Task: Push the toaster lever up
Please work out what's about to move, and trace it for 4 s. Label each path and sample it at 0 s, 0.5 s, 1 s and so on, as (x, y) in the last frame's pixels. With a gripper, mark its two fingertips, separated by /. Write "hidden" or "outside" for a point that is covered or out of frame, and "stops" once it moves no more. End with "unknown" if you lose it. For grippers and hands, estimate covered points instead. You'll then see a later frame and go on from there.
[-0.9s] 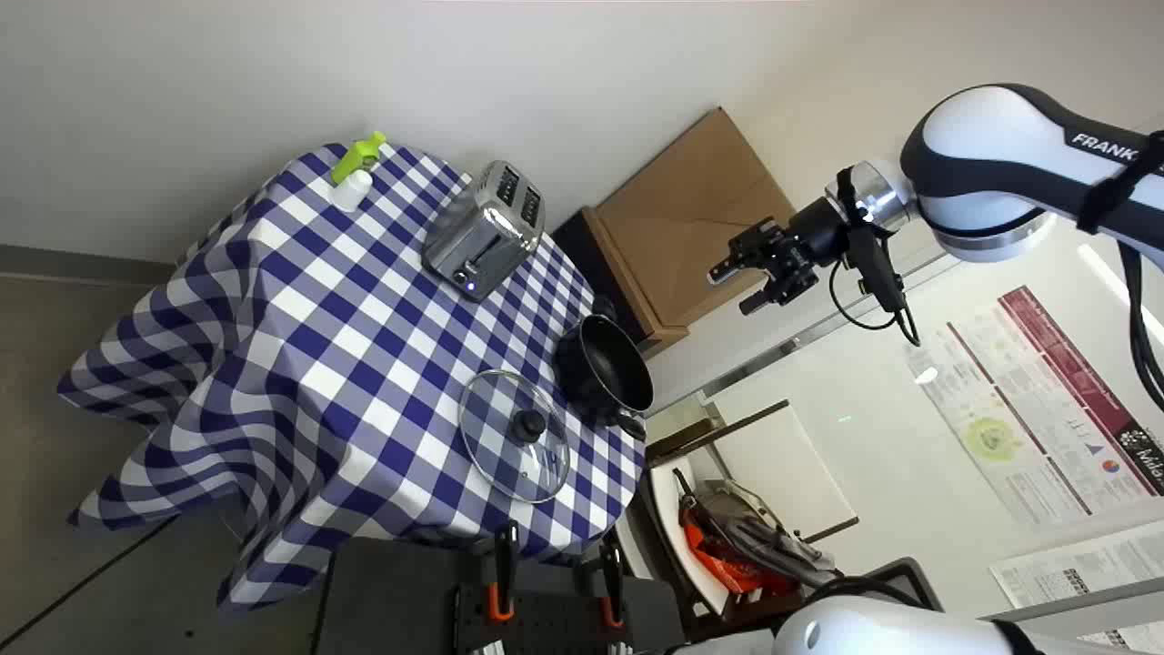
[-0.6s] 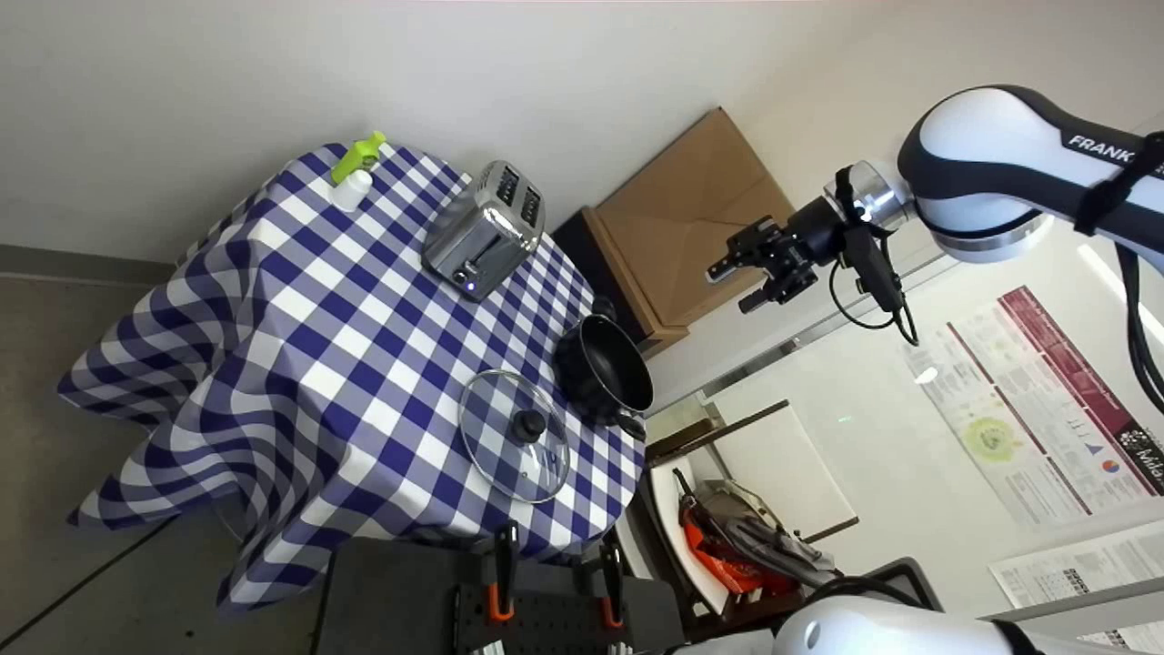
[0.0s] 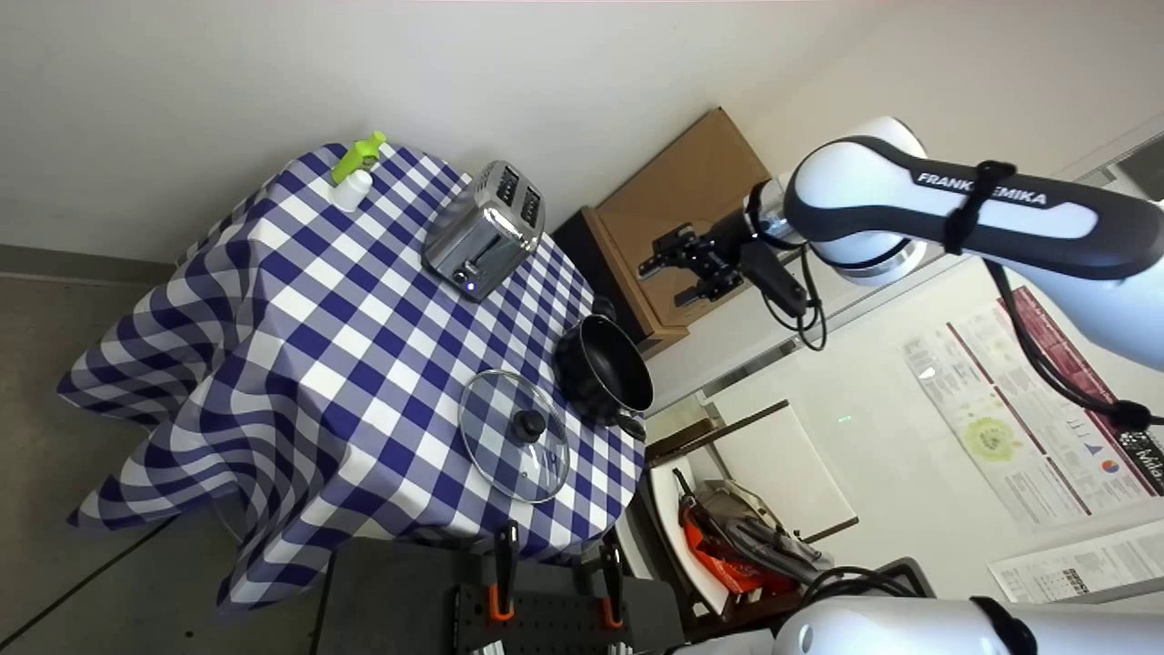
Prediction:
toaster lever: (469, 271) (469, 271) (469, 271) (469, 271) (469, 271) (469, 271) (471, 270) (491, 249) (493, 247)
gripper: (675, 302)/(640, 277) (590, 338)/(555, 315) (547, 349)/(509, 330) (521, 335)/(482, 316) (511, 320)/(472, 301) (504, 315)/(466, 296) (509, 311)/(470, 293) (509, 307)/(470, 288) (511, 327)/(472, 307)

